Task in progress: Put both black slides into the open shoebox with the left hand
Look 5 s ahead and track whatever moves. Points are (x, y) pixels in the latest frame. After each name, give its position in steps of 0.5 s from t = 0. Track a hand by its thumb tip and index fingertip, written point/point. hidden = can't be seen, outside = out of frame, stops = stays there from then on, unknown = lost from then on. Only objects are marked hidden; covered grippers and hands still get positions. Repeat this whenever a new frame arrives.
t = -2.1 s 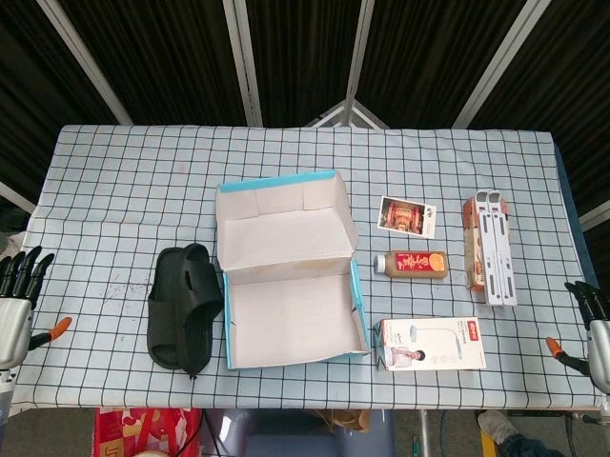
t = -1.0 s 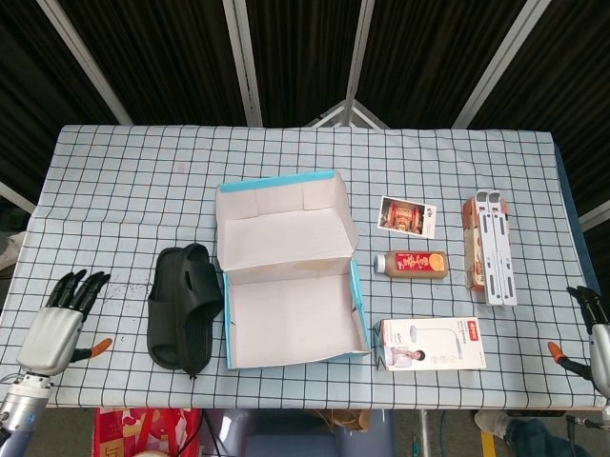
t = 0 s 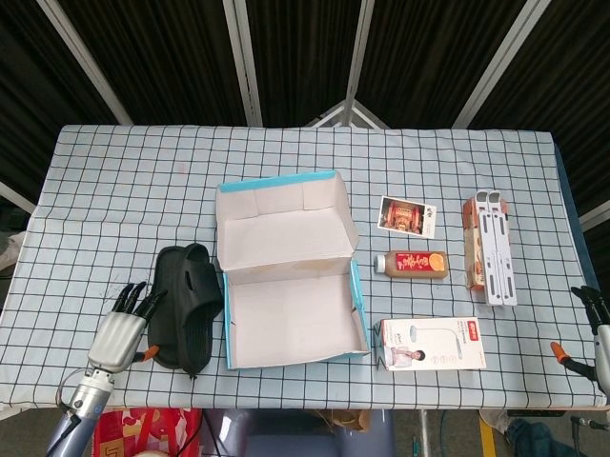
black slide sandal: (173, 308) (177, 307) (172, 306) (173, 307) (173, 307) (163, 302) (139, 290) (137, 268) (227, 284) (272, 283) (275, 276)
left robot hand: (158, 348)/(167, 290) (165, 345)/(176, 293) (170, 348)/(173, 294) (172, 348)/(172, 292) (173, 348)/(173, 293) (158, 343)/(162, 295) (128, 336)/(136, 292) (115, 319)/(138, 290) (176, 305)/(240, 304) (223, 292)/(280, 305) (230, 283)/(284, 297)

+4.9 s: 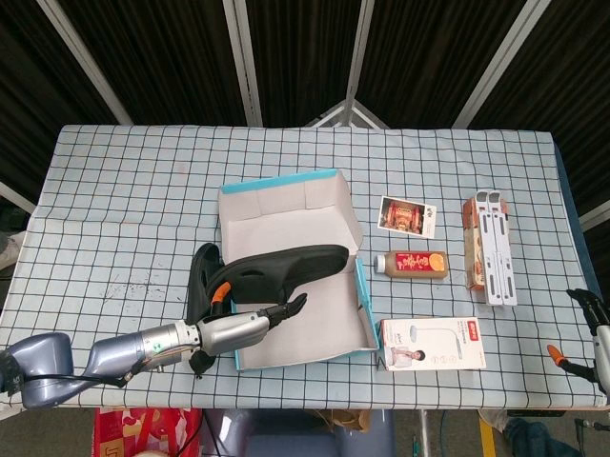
black slide sandal: (274, 275) (276, 277) (287, 274) (296, 274) (295, 272) (290, 274) (289, 275) (286, 277) (284, 277) (281, 280) (281, 283)
black slide sandal: (207, 307) (207, 307) (207, 307) (207, 307) (207, 307) (204, 308) (202, 308) (196, 309) (184, 312) (178, 313) (178, 313)
open turquoise shoebox: (295, 270) (295, 270) (295, 270) (295, 270) (295, 270) (291, 270) (289, 270) (287, 270) (285, 271) stops
left robot hand: (229, 283)/(283, 297) (234, 284)/(287, 296) (245, 280)/(297, 291) (255, 280)/(306, 293) (254, 278)/(304, 290) (248, 281)/(298, 290) (247, 287)/(298, 290) (243, 292)/(294, 292) (243, 295)/(293, 292) (242, 297)/(291, 294) (244, 300)/(293, 295)

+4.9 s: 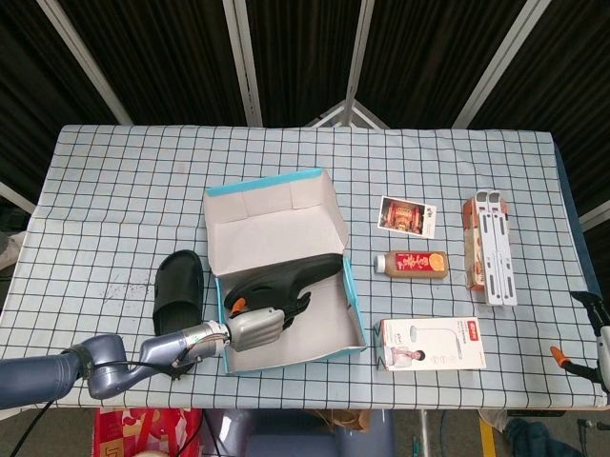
left robot hand: (244, 299)/(293, 295) (244, 304)/(293, 294) (246, 309)/(294, 293) (252, 311)/(303, 292) (256, 312)/(309, 289) (262, 316)/(311, 283) (241, 326)/(272, 272) (190, 342)/(199, 283) (182, 339)/(189, 285) (201, 328)/(209, 279) (208, 314)/(218, 269)
right robot hand: (551, 347)/(570, 291) (550, 347)/(570, 291) (550, 347)/(570, 291) (549, 347)/(568, 291) (548, 347)/(567, 291) (549, 347)/(568, 291) (549, 347)/(569, 292) (544, 347)/(563, 292) (540, 347)/(558, 292) (548, 348)/(566, 292) (548, 348)/(566, 293)

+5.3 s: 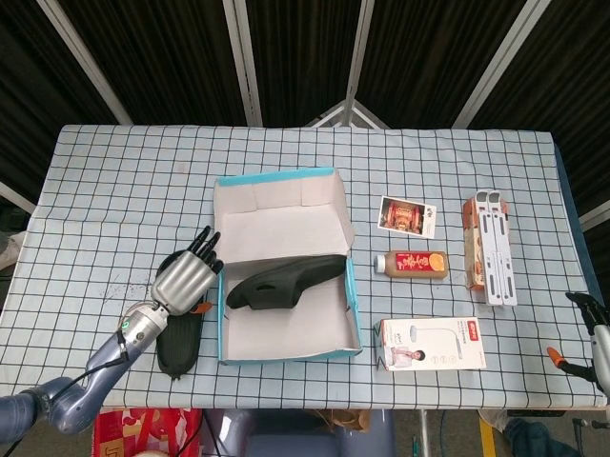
left robot hand: (213, 305)/(223, 263) (215, 305)/(232, 256) (191, 317)/(203, 263) (185, 321)/(182, 264) (188, 314)/(172, 263) (183, 308)/(167, 257) (179, 308)/(169, 256) (167, 304)/(175, 255) (163, 302)/(183, 254) (167, 307)/(186, 257) (171, 313)/(187, 261)
right robot hand: (548, 348)/(565, 293) (548, 348)/(567, 293) (545, 348)/(563, 293) (544, 348)/(561, 293) (542, 348)/(558, 294) (539, 349)/(554, 294) (537, 349)/(552, 294) (537, 348)/(551, 294) (535, 348)/(550, 294) stops

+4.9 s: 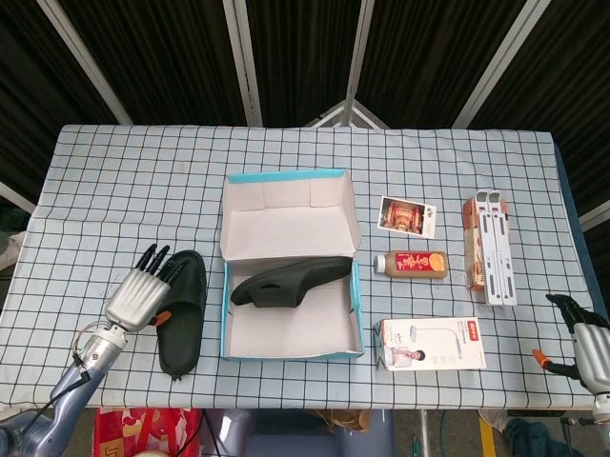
black slide sandal: (181, 313) (181, 313) (181, 313) (181, 313) (181, 314) (171, 316) (141, 318) (149, 295) (215, 289) (267, 312) (268, 317)
left robot hand: (171, 313)/(187, 261) (173, 311)/(187, 260) (179, 308)/(192, 255) (180, 307)/(192, 255) (180, 306)/(193, 257) (170, 304)/(190, 259) (153, 299)/(176, 249) (165, 286)/(201, 240) (234, 293)/(281, 271) (283, 322)/(324, 311) (282, 327)/(320, 319)

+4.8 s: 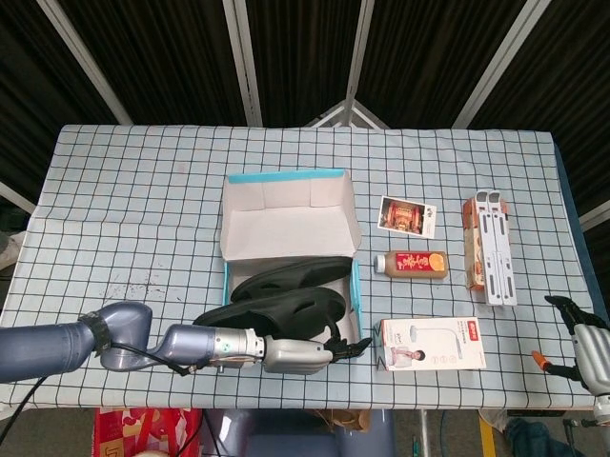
black slide sandal: (274, 315) (260, 321) (272, 319) (281, 316) (284, 312) (286, 315) (286, 315) (284, 319) (288, 327) (293, 324) (293, 324)
left robot hand: (291, 326)/(327, 315) (270, 329)/(311, 326) (281, 328)/(321, 324) (290, 324)/(329, 320) (295, 319)/(334, 317) (295, 321)/(334, 320) (296, 323)/(339, 323) (298, 326)/(348, 322) (305, 327)/(359, 318) (303, 325)/(359, 315) (297, 328)/(354, 318)

